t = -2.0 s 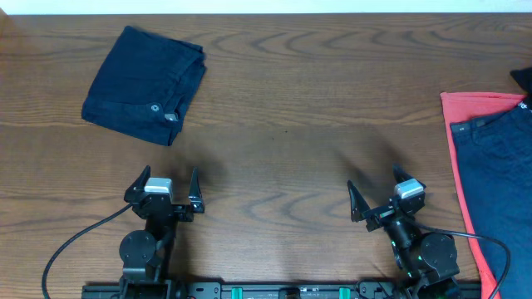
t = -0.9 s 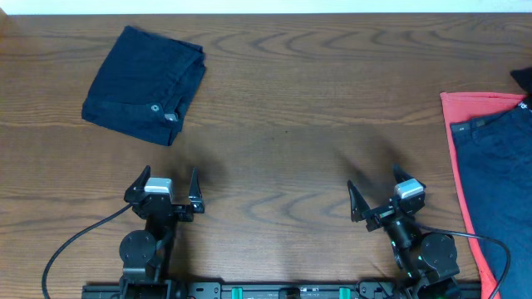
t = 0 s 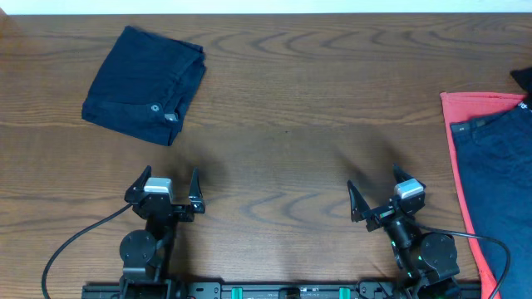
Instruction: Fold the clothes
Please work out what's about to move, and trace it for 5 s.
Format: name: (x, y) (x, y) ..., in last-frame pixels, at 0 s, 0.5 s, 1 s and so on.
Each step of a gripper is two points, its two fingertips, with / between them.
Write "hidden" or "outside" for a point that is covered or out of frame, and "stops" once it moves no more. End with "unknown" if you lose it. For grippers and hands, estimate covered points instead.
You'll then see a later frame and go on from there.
blue denim shorts: (509, 196) (509, 196) (509, 196) (509, 196) (509, 196) (509, 196) (509, 196) (509, 196) (509, 196) (509, 194) (477, 166)
robot's left gripper: (151, 167)/(195, 170) (170, 170)/(210, 176) (165, 161)/(207, 162) (182, 155)/(221, 152) (182, 163)/(221, 162) (182, 166)/(221, 165) stops
robot's right gripper: (350, 183)/(391, 167) (341, 191)/(377, 170) (343, 181)/(382, 165) (359, 136)/(401, 139) (408, 123)/(446, 137) (421, 114)/(461, 130) (459, 120)/(492, 141) (442, 119)/(476, 140) (451, 137)/(475, 154) (472, 139)/(472, 139) (424, 102)/(424, 102)

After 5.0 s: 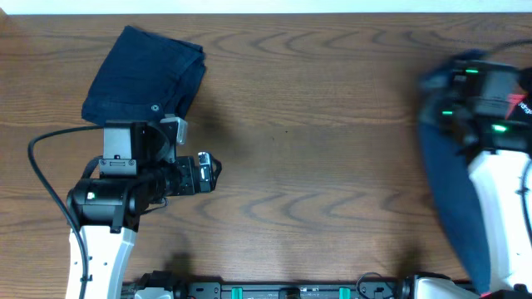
blue denim shorts: (477, 166) (364, 162) (356, 164) (330, 159) (314, 163) (305, 171) (306, 170) (315, 162) (324, 154) (317, 144) (311, 140)
robot's left gripper: (180, 168)/(220, 167) (152, 168)/(198, 166) (184, 165)/(207, 165) (202, 166)/(215, 167) (192, 165)/(215, 167) (202, 165)/(213, 166) (208, 169)/(212, 169) (222, 160)/(224, 160) (241, 145)/(242, 145) (247, 101)/(248, 101) (228, 110)/(233, 110)
robot's right gripper: (424, 102)/(424, 102) (265, 145)/(281, 140) (352, 118)/(352, 118) (316, 132)/(316, 132) (276, 155)/(282, 156) (366, 120)/(370, 122) (337, 125)/(337, 125) (355, 110)/(355, 110) (386, 116)/(386, 116) (385, 117)/(387, 118) (378, 134)/(378, 134)

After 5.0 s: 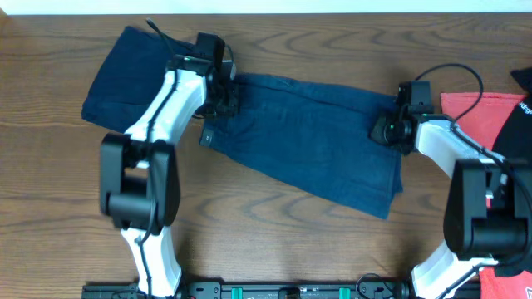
blue denim shorts: (311, 140) (310, 138) (310, 136) (309, 135) (304, 135) (297, 133) (296, 133) (295, 132) (296, 133) (298, 134) (301, 137)
robot's left gripper: (228, 110)/(233, 110) (210, 96)/(227, 97) (207, 85)/(226, 87) (216, 83)/(233, 86) (219, 91)/(222, 92) (212, 86)/(215, 87) (211, 90)/(214, 91) (211, 91)/(214, 91) (209, 91)/(212, 91) stops
robot's right gripper: (378, 134)/(378, 134) (369, 108)/(374, 111) (383, 127)/(394, 131) (383, 131)/(394, 134) (384, 131)/(395, 135) (400, 107)/(409, 110) (378, 97)/(393, 102) (376, 104)/(377, 104) (383, 100)/(383, 100) (392, 104)/(392, 104) (394, 107)/(394, 107)

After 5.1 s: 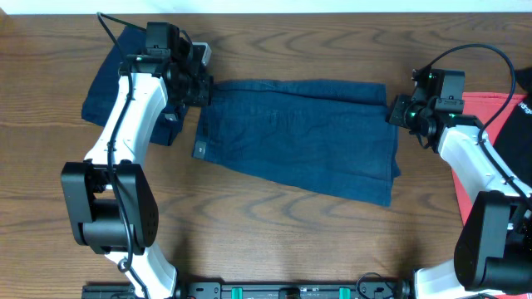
blue denim shorts: (301, 137) (301, 137) (299, 136) (295, 134) (289, 160) (294, 153) (304, 105) (309, 126) (306, 143) (303, 161) (313, 180)
robot's left gripper: (209, 94)/(210, 94) (201, 78)/(220, 80) (214, 93)/(215, 93) (202, 90)/(203, 90) (190, 150)/(191, 150) (197, 117)/(198, 117) (215, 64)/(216, 64) (201, 133)/(202, 134) (189, 186)/(190, 186) (196, 151)/(197, 151) (146, 130)/(147, 131)
robot's right gripper: (394, 107)/(394, 107) (394, 107)/(394, 107) (394, 108)/(394, 108) (404, 106)/(404, 106) (411, 153)/(411, 153) (428, 112)/(428, 112) (429, 87)/(429, 87) (433, 138)/(433, 138) (427, 188)/(427, 188) (439, 138)/(439, 138) (489, 129)/(489, 129)

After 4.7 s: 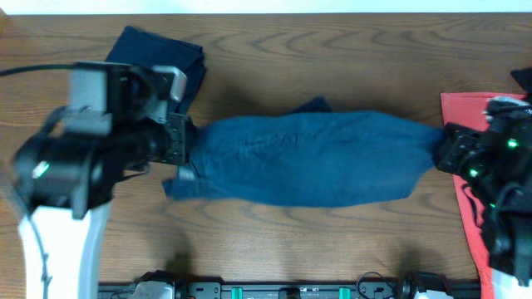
blue denim shorts: (308, 158) (318, 199) (320, 199) (313, 172) (306, 145) (304, 140) (309, 138) (326, 133) (325, 134) (322, 137) (320, 138)
robot's left gripper: (191, 128)/(192, 128) (92, 193)/(94, 194) (141, 94)/(143, 95) (214, 30)/(225, 32) (192, 58)/(219, 63) (192, 124)/(217, 127) (197, 152)/(220, 155) (198, 153)/(222, 155) (203, 169)/(223, 170) (204, 174)/(205, 174) (203, 176)/(204, 176)
robot's right gripper: (449, 124)/(449, 124) outside (530, 112)/(530, 112) (434, 53)/(440, 55) (415, 78)/(434, 83) (373, 167)/(390, 171) (377, 181)/(377, 181) (404, 138)/(415, 143) (399, 155)/(410, 159) (396, 181)/(410, 187) (381, 213)/(381, 213)

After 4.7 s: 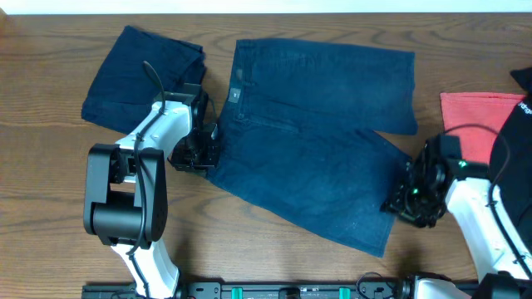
blue denim shorts: (320, 138) (320, 138) (319, 137) (319, 137) (319, 137) (319, 137) (318, 135) (315, 131) (307, 129) (300, 155) (308, 151)
robot's left gripper: (204, 174)/(205, 174) (202, 182)/(203, 182) (210, 181)/(211, 181) (211, 180)/(212, 179) (211, 179)/(212, 179) (211, 179)/(212, 179) (211, 179)/(212, 179) (211, 179)/(212, 179) (201, 173)/(202, 173) (196, 198)/(197, 198) (193, 145)/(194, 145)
robot's right gripper: (382, 209)/(396, 216) (391, 209)/(391, 209) (389, 205)/(398, 211) (372, 239)/(381, 247) (368, 236)/(378, 245) (374, 232)/(391, 247) (374, 245)/(387, 258) (389, 226)/(389, 226) (417, 195)/(417, 195) (445, 175)/(445, 175) (411, 105)/(411, 105)

